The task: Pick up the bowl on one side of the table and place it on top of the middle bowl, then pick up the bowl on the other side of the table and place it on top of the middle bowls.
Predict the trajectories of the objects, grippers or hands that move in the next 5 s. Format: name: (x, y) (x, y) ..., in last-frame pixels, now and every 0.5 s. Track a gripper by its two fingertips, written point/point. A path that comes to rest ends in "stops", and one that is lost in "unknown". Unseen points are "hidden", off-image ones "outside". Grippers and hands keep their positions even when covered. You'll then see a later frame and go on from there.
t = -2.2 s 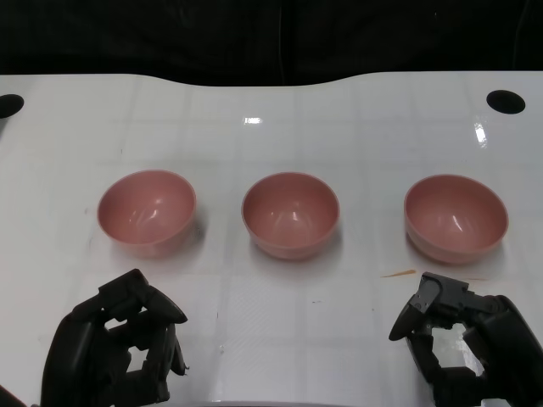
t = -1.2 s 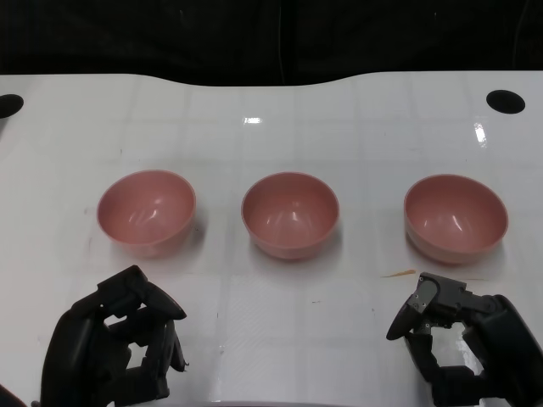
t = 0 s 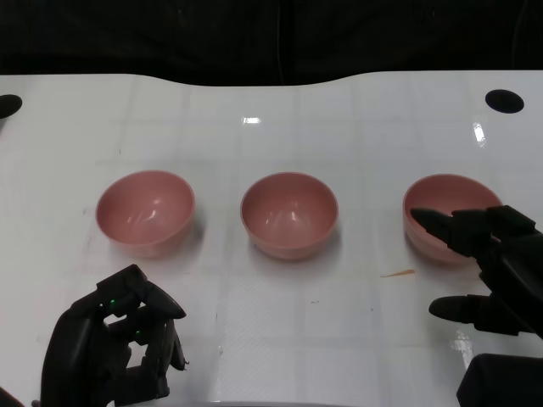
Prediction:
pink bowl: (456, 219) (456, 219) (456, 219) (459, 214) (432, 173) (360, 159) (295, 162) (297, 196) (295, 200) stops
left gripper: (168, 315)/(186, 315) (167, 316)/(185, 319) (168, 318)/(187, 321) (169, 318)/(187, 321) (173, 317)/(192, 320) (176, 316)/(194, 318) (179, 316)/(197, 317) (185, 316)/(203, 318) stops
right gripper: (428, 309)/(410, 211) (434, 286)/(419, 195) (444, 284)/(425, 208) (440, 265)/(428, 228) (411, 226)/(407, 195) (351, 216)/(345, 184) (297, 220)/(288, 188) (299, 248)/(287, 215) (298, 250)/(279, 210) (306, 257)/(280, 205) (313, 264)/(281, 199)

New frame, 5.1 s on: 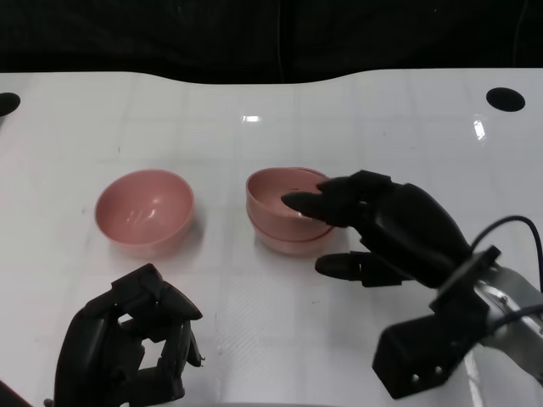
pink bowl: (147, 213) (147, 213) (147, 213) (147, 213) (147, 213) (147, 213) (144, 214) (133, 218) (134, 188) (149, 122) (207, 89)
left gripper: (183, 315)/(202, 317) (176, 307)/(194, 308) (159, 293)/(182, 292) (168, 287)/(178, 218) (159, 270)/(160, 201) (151, 256)/(147, 193) (146, 258)/(155, 215) (153, 262)/(164, 232) (164, 234)/(167, 201) (181, 178)/(184, 144) (229, 155)/(233, 116)
right gripper: (315, 265)/(281, 198) (361, 310)/(330, 254) (406, 338)/(378, 341) (418, 337)/(391, 350) (419, 330)/(392, 345) (419, 325)/(391, 340) (416, 326)/(389, 342) (415, 326)/(388, 342) (415, 325)/(388, 340) (418, 323)/(391, 336) (418, 322)/(392, 335)

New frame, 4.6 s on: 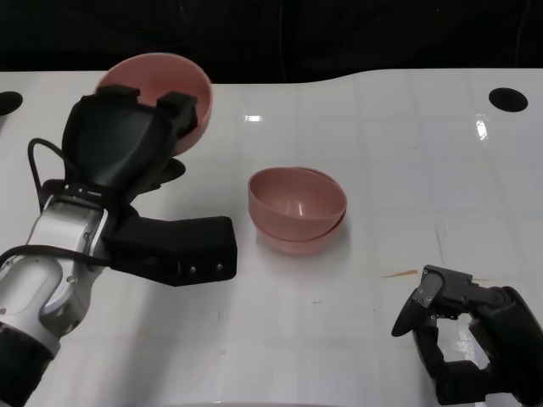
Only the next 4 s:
pink bowl: (153, 107) (221, 97) (281, 136) (287, 166) (294, 197) stops
left gripper: (185, 166)/(188, 131) (241, 162)/(245, 123) (291, 197)/(295, 157) (291, 226)/(308, 178) (290, 254)/(321, 199) (303, 249)/(333, 160) (277, 270)/(300, 158) (219, 299)/(226, 237) (176, 315)/(201, 315)

